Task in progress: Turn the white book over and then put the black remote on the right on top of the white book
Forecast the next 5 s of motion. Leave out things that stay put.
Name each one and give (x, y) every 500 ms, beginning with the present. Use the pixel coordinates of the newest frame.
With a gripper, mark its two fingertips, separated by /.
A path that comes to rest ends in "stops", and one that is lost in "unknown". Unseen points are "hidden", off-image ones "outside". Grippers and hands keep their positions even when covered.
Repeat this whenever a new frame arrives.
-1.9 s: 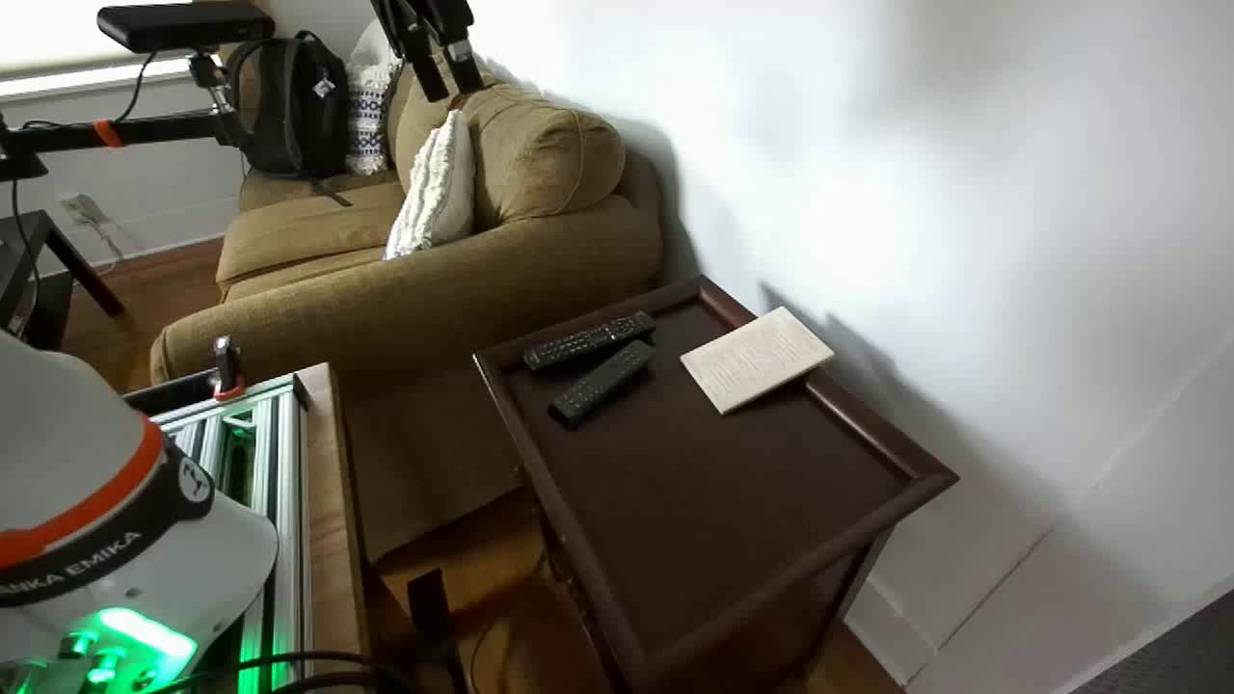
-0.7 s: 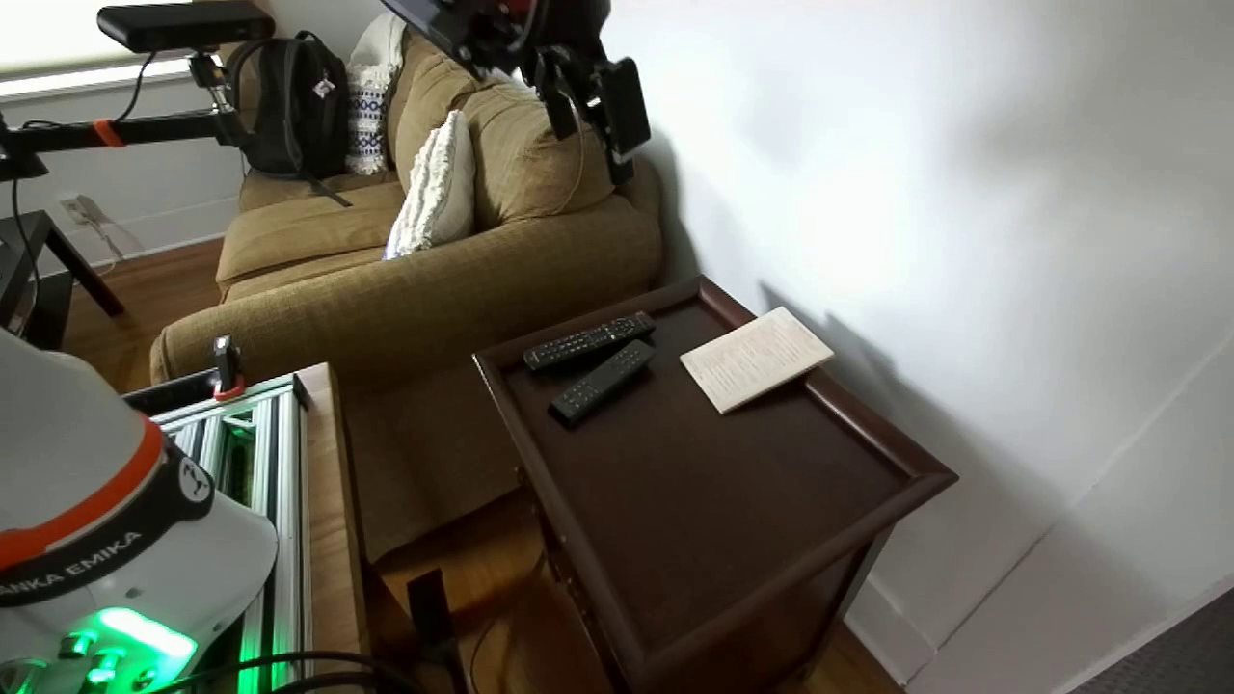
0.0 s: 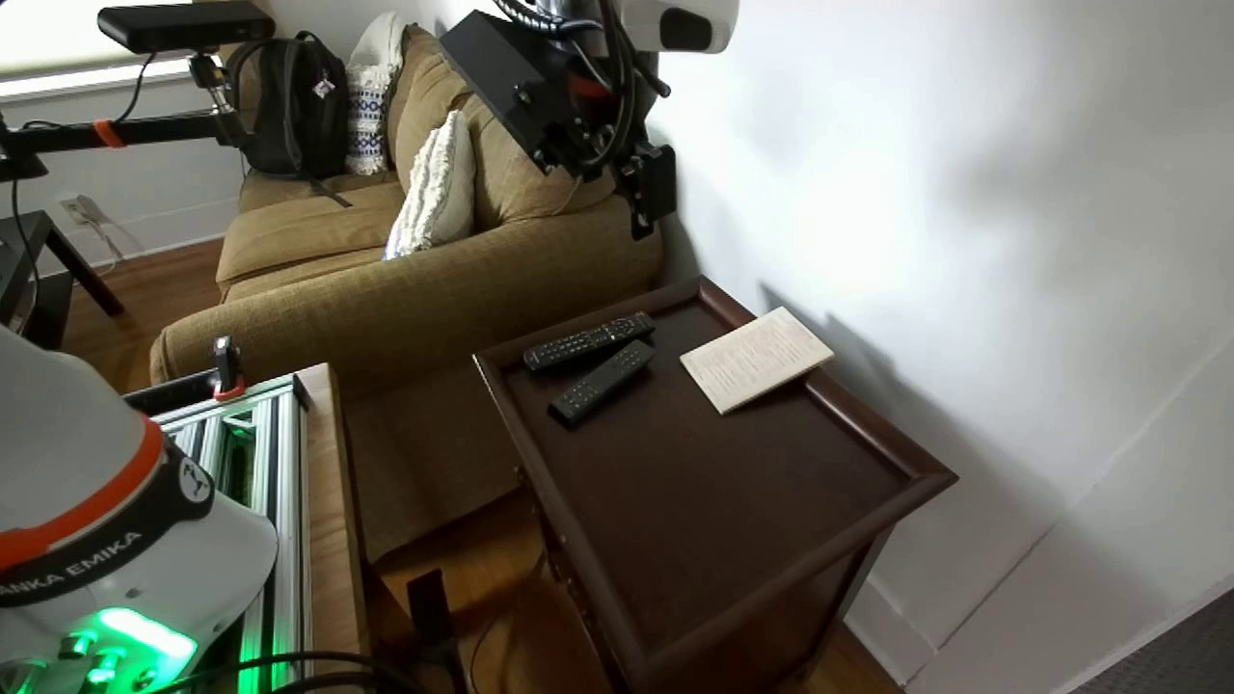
gripper: (643, 235)/(594, 183) (683, 297)/(652, 230) (732, 341)/(705, 280) (747, 357)/(720, 299) (754, 355)/(725, 297) (770, 386)/(740, 327) (779, 406)/(747, 351) (792, 403)/(758, 351) (787, 393)/(762, 355) (775, 373)/(768, 361) (768, 358)/(765, 352)

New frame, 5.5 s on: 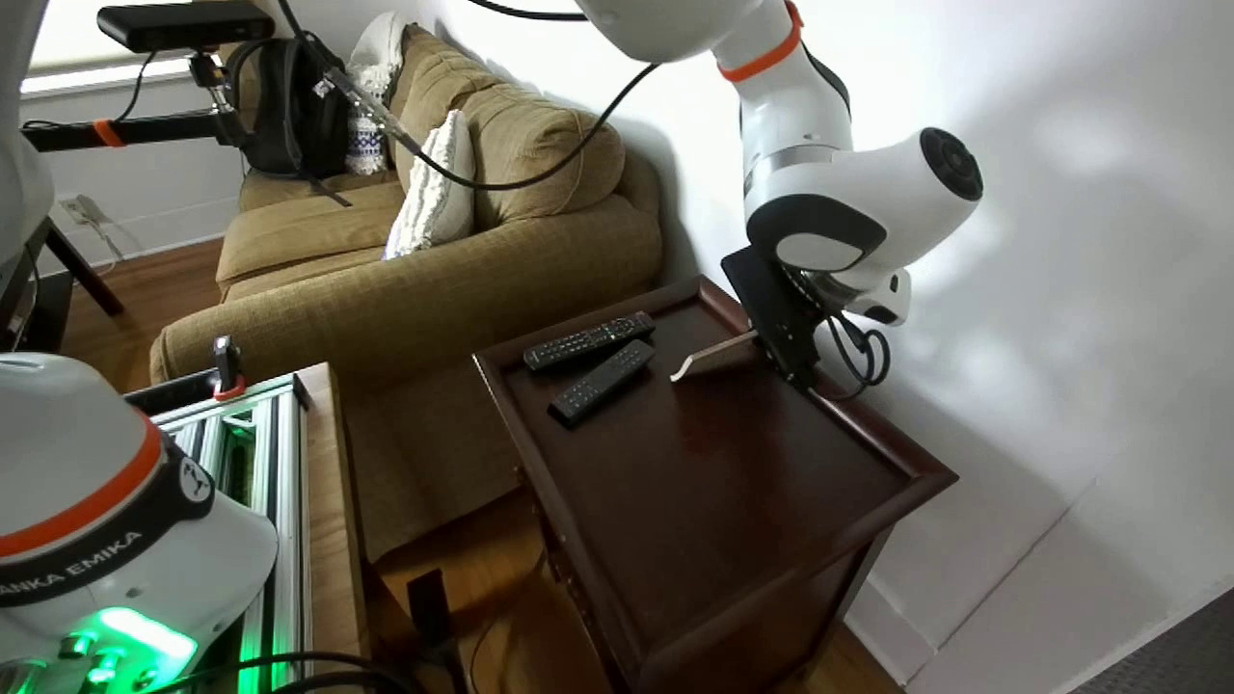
white book: (737, 345) (717, 343) (726, 384) (735, 418) (740, 433) (746, 448) stops
gripper: (753, 348)/(750, 342) (736, 337)/(732, 332) (753, 377)/(749, 372) (741, 402)/(736, 399) (728, 401)/(723, 398) (737, 398)/(718, 384) (734, 369)/(694, 334) (666, 362)/(628, 321) (641, 383)/(605, 338) (637, 387)/(600, 343) (616, 389)/(579, 350)

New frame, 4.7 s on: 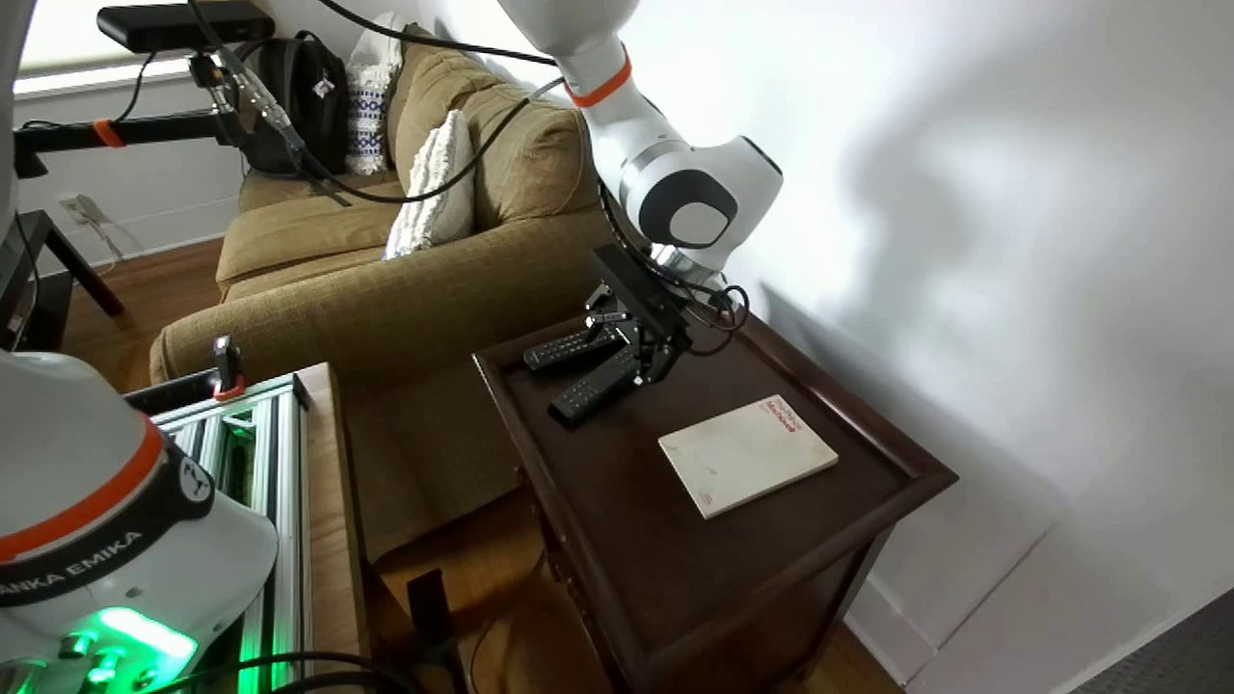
black remote: (602, 382) (602, 382) (602, 382) (602, 382) (604, 383) (616, 384) (635, 379) (670, 387) (693, 394) (712, 404) (736, 418)
gripper: (625, 388)/(589, 345) (619, 390)/(581, 352) (629, 397)/(593, 364) (629, 397)/(591, 363) (623, 396)/(592, 369) (617, 394)/(596, 375) (639, 387)/(617, 368) (678, 394)/(656, 371) (703, 407)/(681, 381) (729, 418)/(708, 391) (751, 432)/(730, 405)

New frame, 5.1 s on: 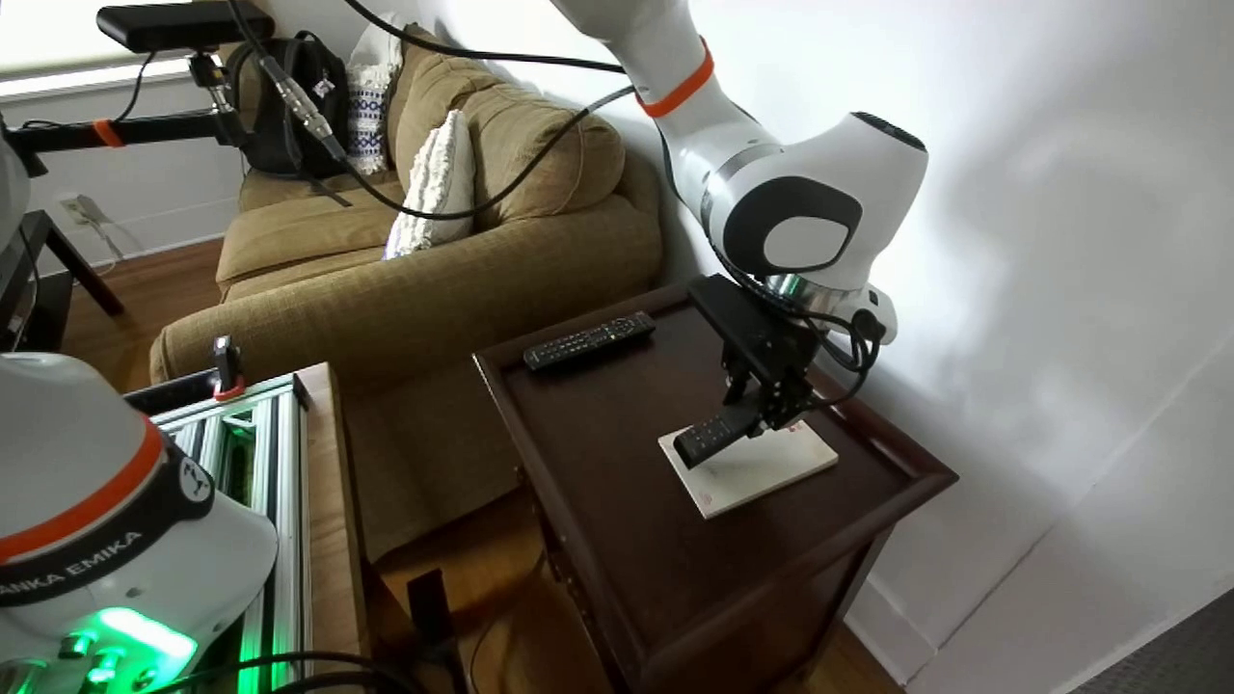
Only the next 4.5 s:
gripper: (754, 435)/(732, 408) (757, 442)/(735, 415) (762, 448)/(741, 420) (762, 452)/(742, 424) (757, 458)/(738, 430) (758, 459)/(737, 429) (783, 454)/(743, 403) (799, 423)/(754, 379) (807, 394)/(762, 352) (796, 372)/(754, 327)

